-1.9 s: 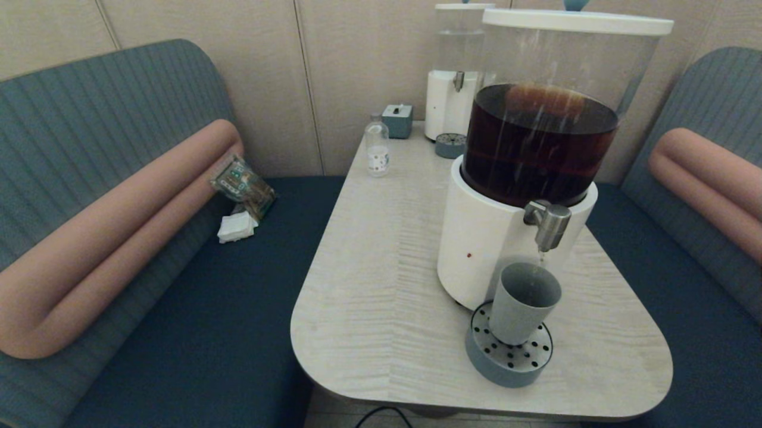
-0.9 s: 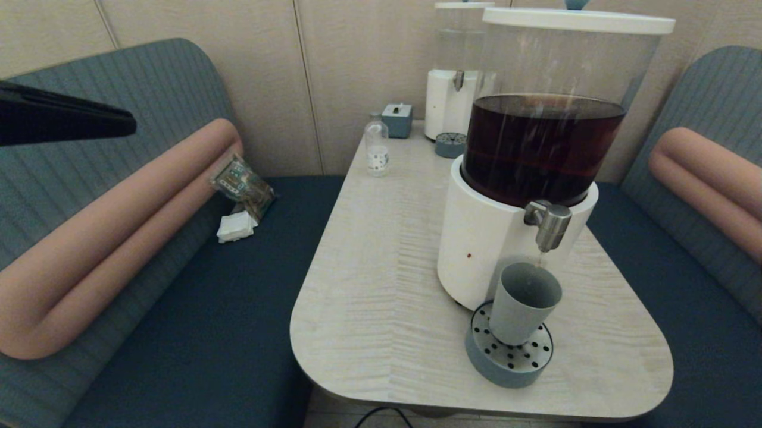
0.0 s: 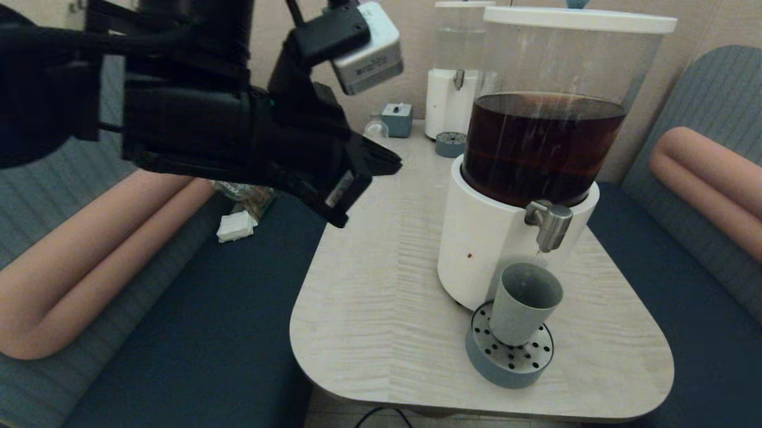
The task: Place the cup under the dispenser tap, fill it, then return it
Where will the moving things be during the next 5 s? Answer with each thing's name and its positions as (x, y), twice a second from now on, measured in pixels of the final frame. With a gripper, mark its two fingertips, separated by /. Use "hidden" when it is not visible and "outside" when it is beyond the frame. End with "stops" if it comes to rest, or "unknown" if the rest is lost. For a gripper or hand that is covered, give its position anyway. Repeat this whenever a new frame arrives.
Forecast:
robot's left gripper: (398, 157)/(398, 158) (445, 191)/(445, 192) (476, 200)/(477, 201) (508, 212)/(509, 213) (522, 210)/(523, 211) (527, 208)/(527, 210) (528, 209)/(528, 210) (531, 204)/(531, 206) (533, 202)/(533, 203) (538, 198)/(539, 200) (543, 197)/(543, 199)

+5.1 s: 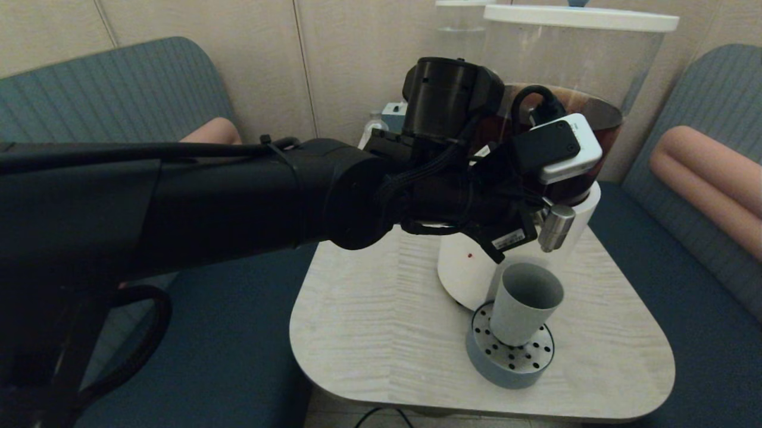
robot's left gripper: (543, 198)/(543, 199) (515, 194)/(516, 195) (394, 213)/(394, 214) (196, 324)/(196, 326) (270, 278)/(271, 279) (328, 312)/(329, 313) (372, 320)/(372, 322) (414, 317)/(415, 318) (467, 314)/(468, 315) (488, 322)/(488, 323) (496, 317)/(497, 318)

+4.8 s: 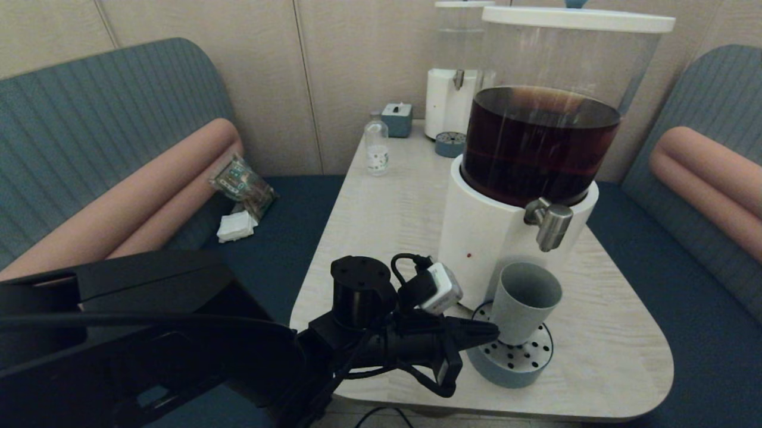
robot's left gripper: (495, 325)/(495, 326) (497, 316)/(497, 318) (495, 317)/(496, 318) (492, 316)/(493, 317) (486, 321)/(487, 322) (475, 305)/(496, 337) (469, 295)/(503, 349) (472, 285)/(510, 343) (480, 280)/(519, 336) (483, 280)/(522, 337) (492, 284)/(532, 341)

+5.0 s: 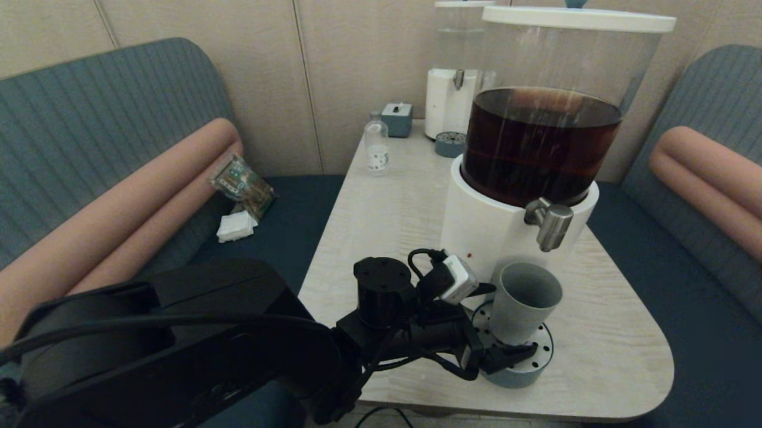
grey cup: (524, 303) (529, 306) (530, 307) (530, 307) (530, 307) (526, 305) (499, 298) (447, 266) (394, 235) (355, 219) (348, 231)
robot's left gripper: (492, 284)/(532, 341) (503, 287)/(544, 345) (508, 283)/(550, 341) (510, 279)/(553, 335) (516, 283)/(549, 324) (519, 287)/(546, 320) (487, 281)/(514, 316) (396, 228)/(422, 248) (358, 199)/(382, 212) (350, 210)/(372, 221) (345, 223)/(365, 233)

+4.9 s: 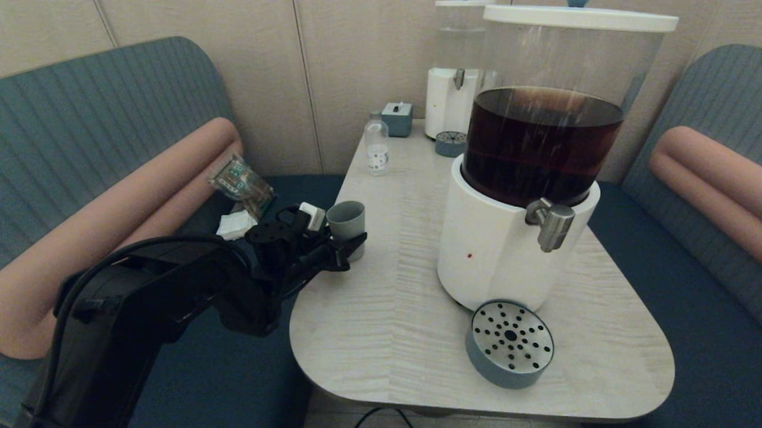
robot's left gripper: (345, 222)/(365, 231) (343, 225)/(368, 237) (337, 231)/(368, 246) (320, 245)/(356, 264) (300, 241)/(341, 264) (254, 242)/(281, 256) (122, 226)/(124, 226) outside outside outside outside

